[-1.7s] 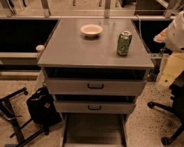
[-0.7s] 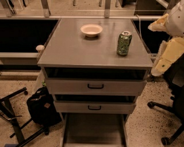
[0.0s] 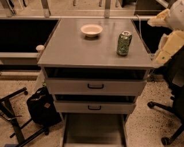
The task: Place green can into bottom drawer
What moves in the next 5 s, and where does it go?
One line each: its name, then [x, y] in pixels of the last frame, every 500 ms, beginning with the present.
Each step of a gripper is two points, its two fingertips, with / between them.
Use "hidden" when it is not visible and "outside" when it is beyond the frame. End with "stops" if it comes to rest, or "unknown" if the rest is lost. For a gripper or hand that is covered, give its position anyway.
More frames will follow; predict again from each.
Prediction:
robot gripper: [155, 66]/[148, 22] [145, 55]/[140, 19] [136, 44]/[131, 16] [135, 37]/[133, 6] [128, 36]/[129, 8] [121, 39]/[121, 18] [117, 42]/[115, 27] [115, 39]/[112, 24] [114, 31]/[112, 15] [115, 28]/[115, 12] [119, 32]/[121, 20]

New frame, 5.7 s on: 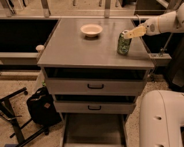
robot gripper: [124, 36]/[129, 31] [123, 37]/[128, 32] [123, 38]/[128, 32] [128, 40]/[134, 33] [131, 41]/[137, 33] [133, 42]/[139, 32] [134, 43]/[139, 32] [130, 41]/[134, 34] [131, 39]/[132, 36] [132, 38]/[132, 36] [132, 38]/[132, 36]

